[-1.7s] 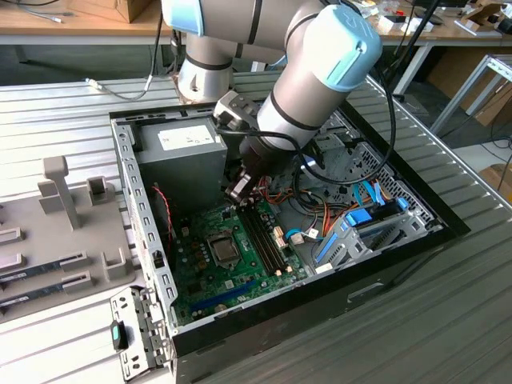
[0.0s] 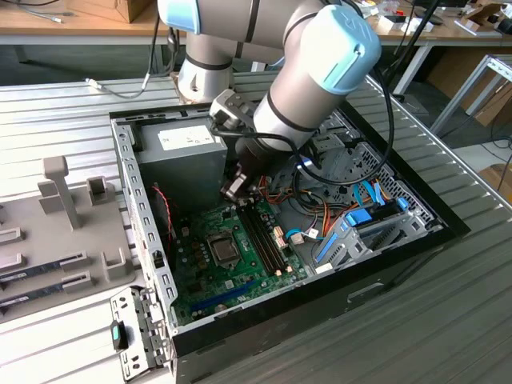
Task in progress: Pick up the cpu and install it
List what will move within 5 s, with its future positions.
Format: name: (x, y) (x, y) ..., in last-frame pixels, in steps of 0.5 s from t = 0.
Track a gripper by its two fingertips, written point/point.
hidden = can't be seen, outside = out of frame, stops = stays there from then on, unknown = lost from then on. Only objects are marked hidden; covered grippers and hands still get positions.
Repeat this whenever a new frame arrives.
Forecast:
metal CPU socket lever: (229, 218) (229, 218) (229, 218) (229, 218) (229, 218) (229, 219) (231, 221) (232, 224) (234, 227) (234, 230) (235, 233)
gripper: (228, 198)/(228, 198) (231, 202)/(231, 202) (232, 203)/(232, 203) (233, 206)/(233, 206) (234, 208)/(234, 208) (235, 211)/(235, 211) (238, 216)/(238, 216) (241, 222)/(241, 222) (242, 226)/(242, 227) (242, 232)/(242, 232) (242, 238)/(242, 238)

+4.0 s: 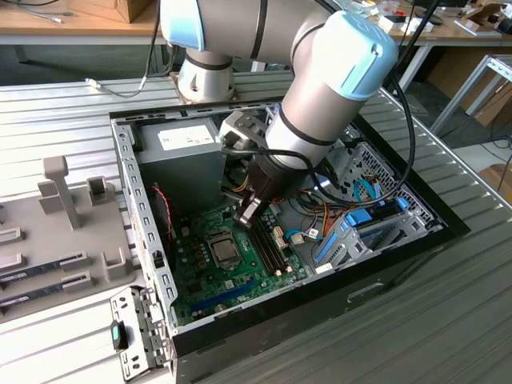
metal CPU socket lever: (234, 227) (234, 230) (235, 233) (235, 235) (235, 237) (236, 238) (236, 240) stops
gripper: (242, 226)/(242, 227) (242, 232)/(242, 232) (242, 238)/(242, 238) (243, 242)/(243, 242) (246, 248)/(246, 248) (246, 250)/(246, 250) (247, 253)/(247, 253) (249, 253)/(249, 254) (250, 253)/(249, 254) (250, 251)/(250, 251) (252, 244)/(252, 245)

